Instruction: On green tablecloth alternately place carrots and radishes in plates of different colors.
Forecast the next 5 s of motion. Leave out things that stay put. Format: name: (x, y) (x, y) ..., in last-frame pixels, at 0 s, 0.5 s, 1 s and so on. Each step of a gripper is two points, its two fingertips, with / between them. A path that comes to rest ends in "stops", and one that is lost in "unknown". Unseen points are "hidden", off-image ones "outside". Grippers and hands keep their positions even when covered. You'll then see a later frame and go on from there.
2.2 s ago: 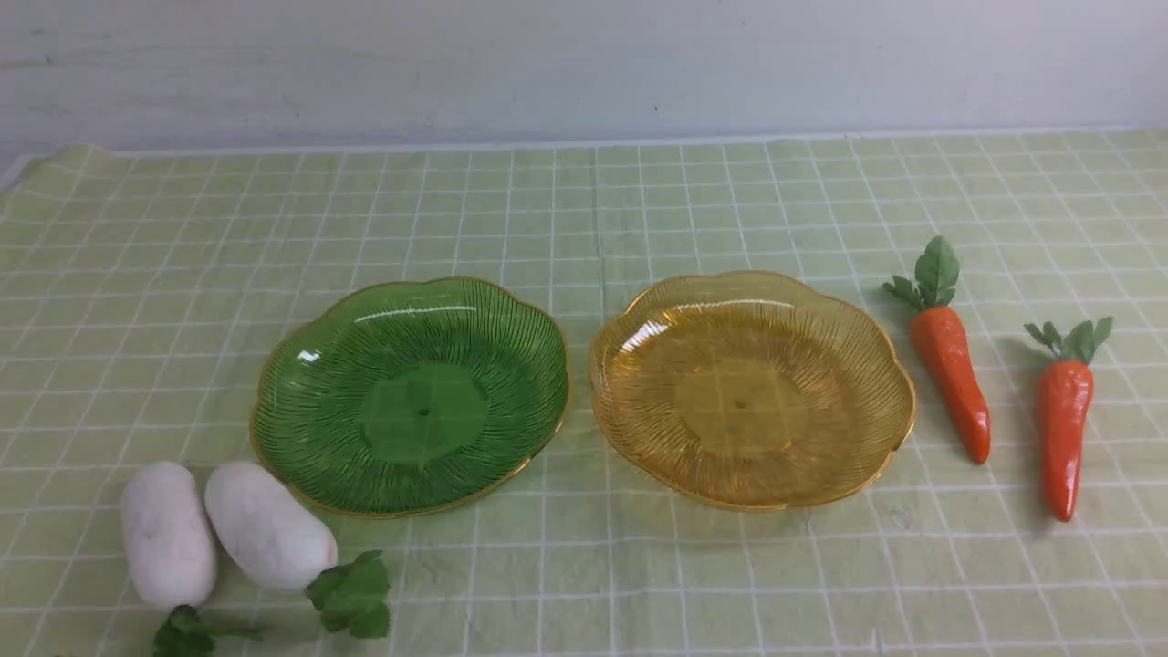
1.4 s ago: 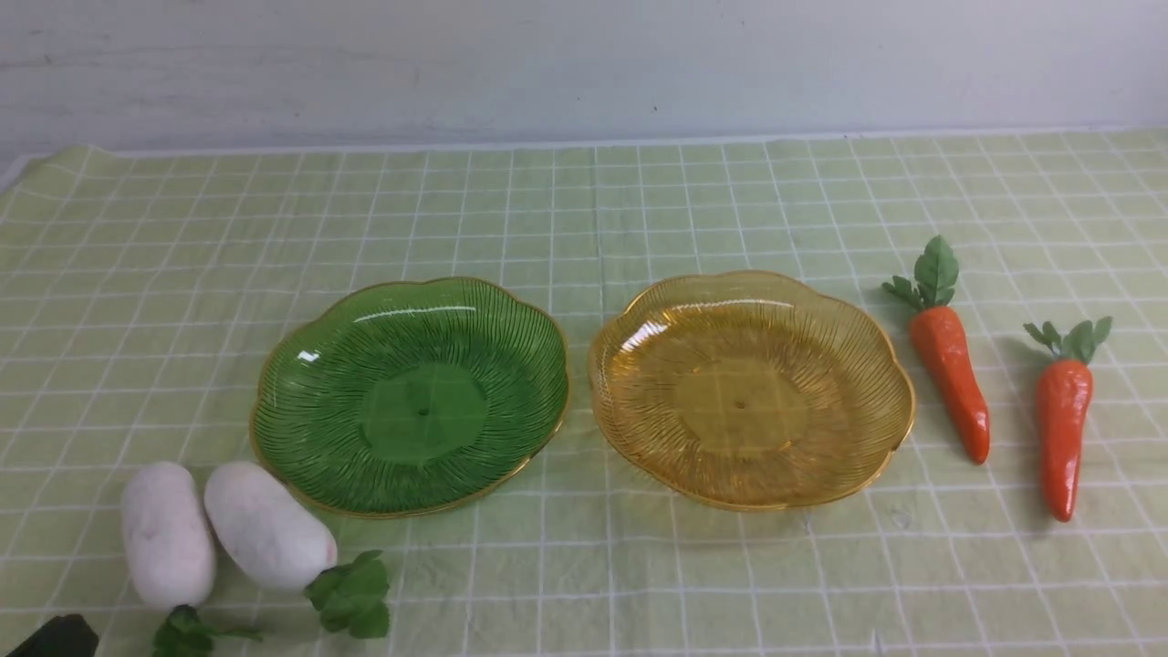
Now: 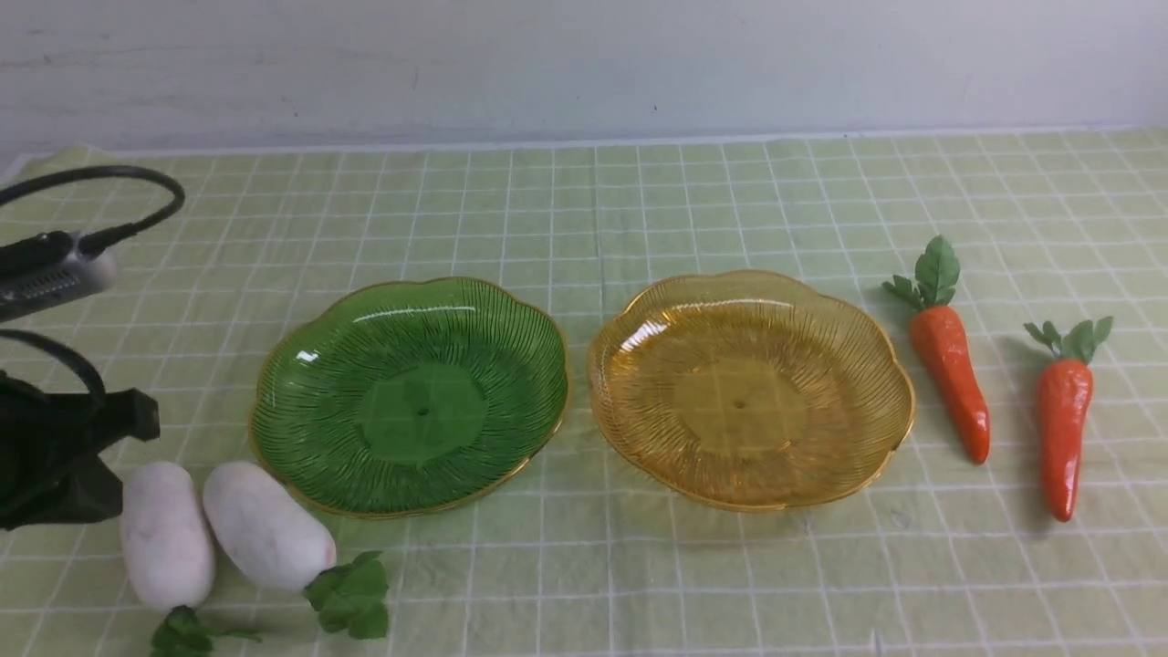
white radish with leaves: (172, 551) (172, 551) (161, 556) (216, 400) (350, 423) (388, 439) (399, 439) (403, 440) (403, 440) (409, 436) (418, 429)
white radish with leaves: (290, 544) (290, 544) (283, 551) (285, 553) (287, 553) (287, 553) (287, 553) (287, 553) (289, 557) (282, 493) (268, 381)
orange carrot with leaves: (1066, 412) (1066, 412) (1066, 412) (1066, 412) (1066, 412) (1039, 365) (1006, 305) (878, 319) (787, 365) (777, 378) (777, 378)
robot's left gripper: (106, 496)/(110, 495) (99, 464)/(131, 455) (130, 528)/(196, 500) (130, 338)/(196, 312) (374, 357)/(431, 348) (301, 331)/(365, 318) (148, 371)/(148, 371) (190, 504)/(240, 491) (193, 559)/(297, 533) (244, 561)/(324, 536) (173, 543)/(244, 534)
robot's right gripper: outside outside outside outside (1131, 389)/(1138, 390) (1020, 417)/(1093, 422) (1052, 420)/(1089, 424) (803, 327)/(831, 326) (776, 329)/(850, 324) (779, 308)/(854, 305) (830, 326)/(900, 316)

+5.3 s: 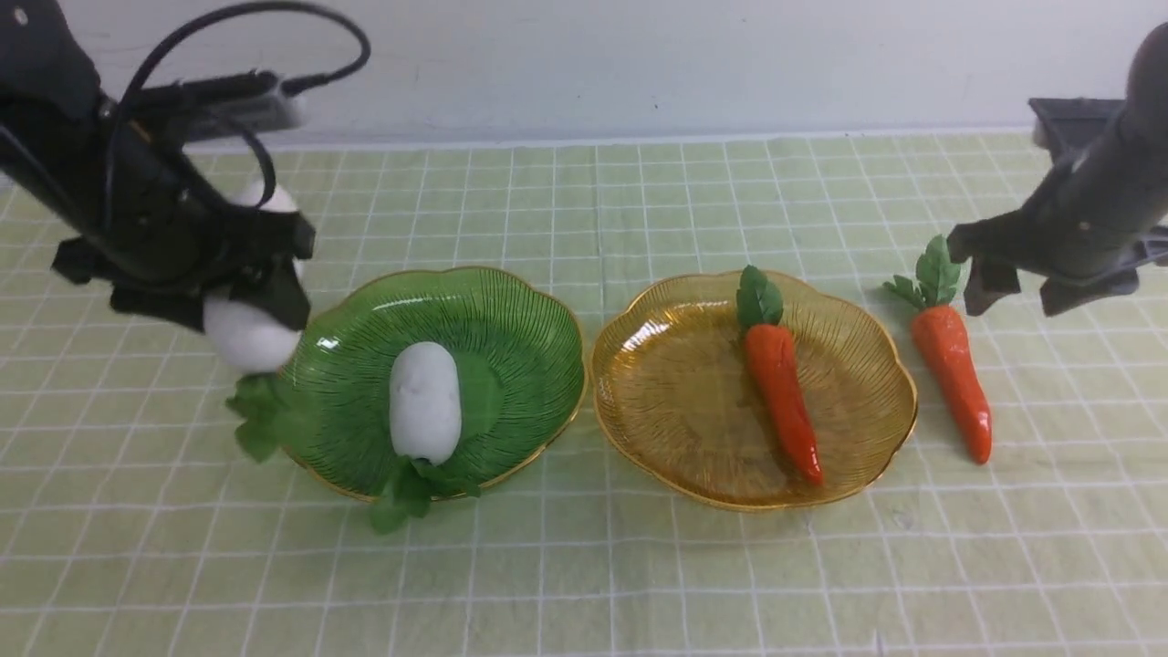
white radish with leaves: (259, 314) (307, 346) (355, 379) (365, 385) stops
orange carrot with leaves: (945, 349) (862, 311) (778, 274) (738, 356) (732, 378) stops
robot's left gripper: (230, 329)/(295, 323) (299, 370)/(363, 373) (253, 176)/(256, 176) (76, 361)/(76, 361) (21, 498)/(21, 498) (31, 424)/(31, 424) outside outside outside outside outside
robot's right gripper: (971, 307)/(1037, 307) (923, 375)/(966, 376) (784, 259)/(816, 262) (728, 333)/(793, 335) outside outside outside outside outside stops

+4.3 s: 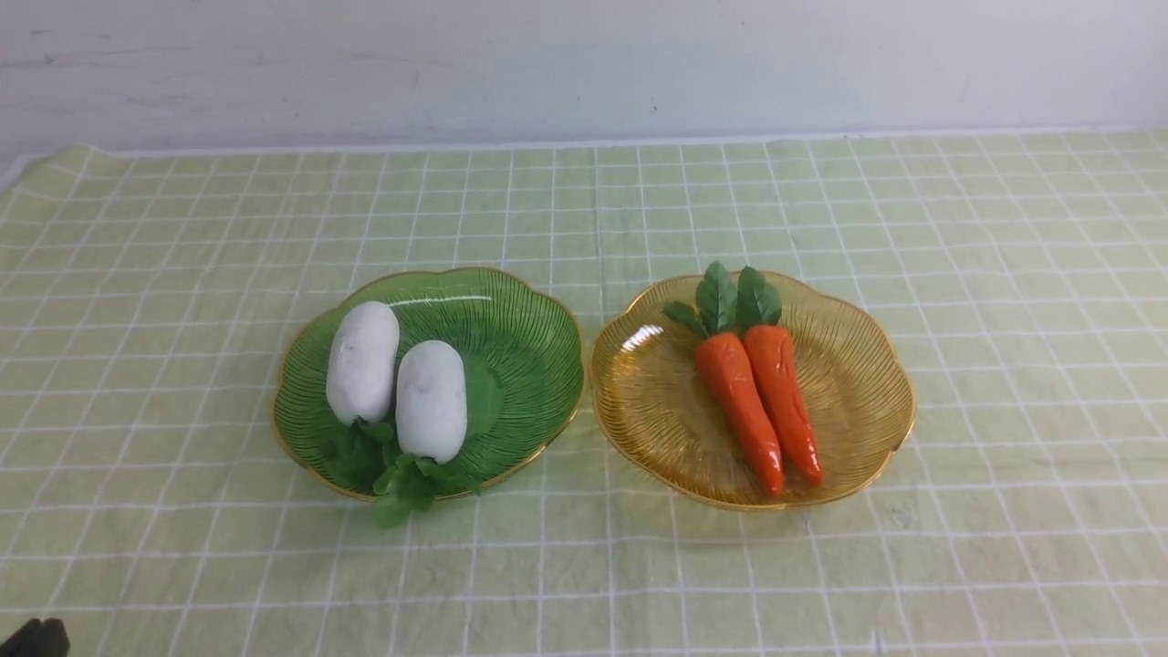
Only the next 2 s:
robot's left gripper: (57, 639)/(57, 639) outside stops

